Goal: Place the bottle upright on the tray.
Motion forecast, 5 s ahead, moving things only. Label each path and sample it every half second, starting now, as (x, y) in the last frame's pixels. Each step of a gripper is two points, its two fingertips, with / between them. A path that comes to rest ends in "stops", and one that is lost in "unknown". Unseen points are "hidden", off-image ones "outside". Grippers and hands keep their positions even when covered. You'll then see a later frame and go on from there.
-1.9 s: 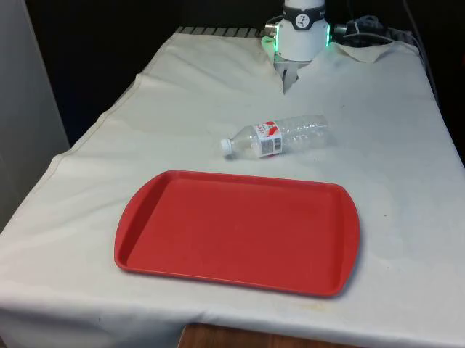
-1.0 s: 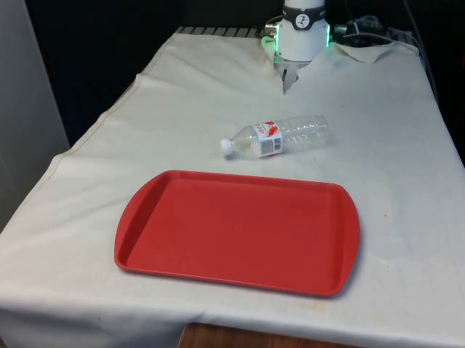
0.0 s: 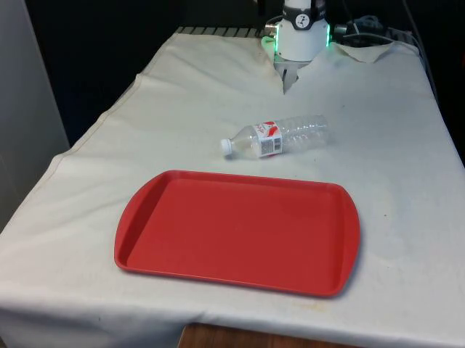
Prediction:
black robot gripper: (262, 15)/(313, 22) (259, 28)/(307, 36) (255, 39)/(301, 48) (250, 45)/(294, 55) (251, 49)/(292, 60) (257, 54)/(295, 67) (261, 59)/(296, 73) (267, 68)/(298, 83) (265, 77)/(294, 94) (256, 86)/(283, 105) (251, 99)/(274, 119)

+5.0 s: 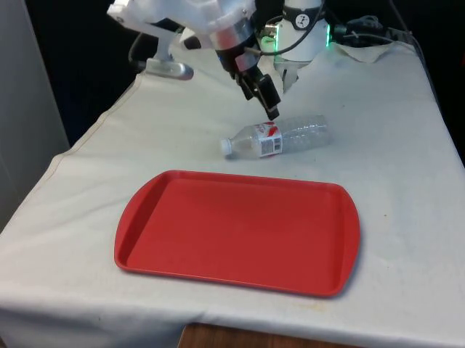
clear plastic bottle: (278, 137) (278, 137) (278, 137) (278, 137) (278, 137) (278, 137) (278, 134) (276, 124) (273, 118) (268, 117) (263, 117)
black robot gripper: (251, 99)/(274, 119) (249, 112)/(269, 133) (248, 124)/(265, 145) (251, 129)/(264, 151) (254, 132)/(265, 154) (258, 135)/(268, 155) (262, 136)/(268, 149) (260, 127)/(265, 138) (256, 121)/(261, 132) (251, 119)/(255, 129) (245, 116)/(248, 128)

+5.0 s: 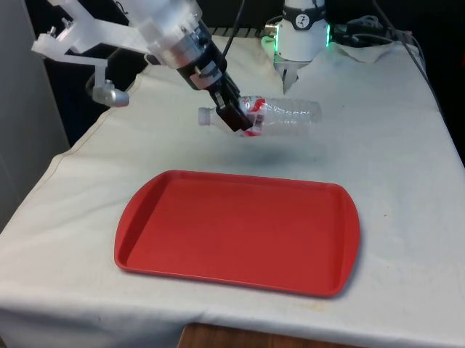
clear plastic bottle: (263, 117) (256, 116) (248, 119) (242, 122) (235, 124) (229, 126) (222, 128) (212, 128) (204, 128) (197, 128) (191, 128)
black robot gripper: (245, 116)/(248, 128) (236, 115)/(238, 127) (229, 115)/(230, 127) (222, 116)/(222, 129) (215, 117)/(215, 130) (209, 118)/(208, 130) (203, 118)/(201, 130) (195, 116)/(193, 129) (189, 115)/(185, 128) (183, 114)/(178, 127) (178, 113)/(172, 126)

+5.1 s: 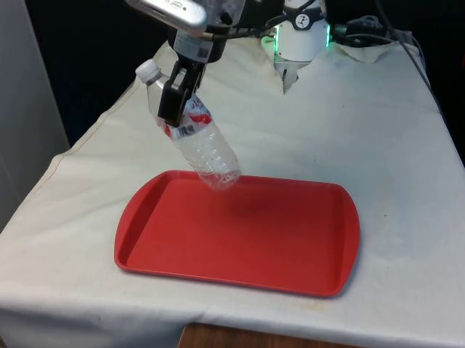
clear plastic bottle: (190, 128) (195, 128) (203, 131) (199, 141) (199, 147) (204, 155) (211, 163) (210, 164) (211, 167) stops
black robot gripper: (177, 113)/(171, 125) (182, 113)/(175, 125) (190, 116)/(184, 128) (188, 124)/(183, 135) (189, 130)/(184, 141) (195, 137)/(190, 148) (201, 145)/(197, 156) (201, 145)/(196, 156) (201, 149)/(197, 160) (201, 147)/(195, 165) (202, 142)/(193, 170)

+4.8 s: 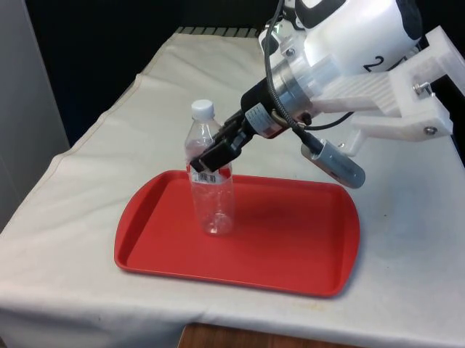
black robot gripper: (201, 145)/(193, 167) (203, 138)/(192, 173) (203, 133)/(191, 165) (201, 119)/(188, 149) (199, 106)/(185, 132) (196, 90)/(182, 115) (198, 77)/(179, 99) (202, 72)/(177, 92) (205, 71)/(173, 90) (207, 70)/(169, 88) (203, 65)/(164, 83)

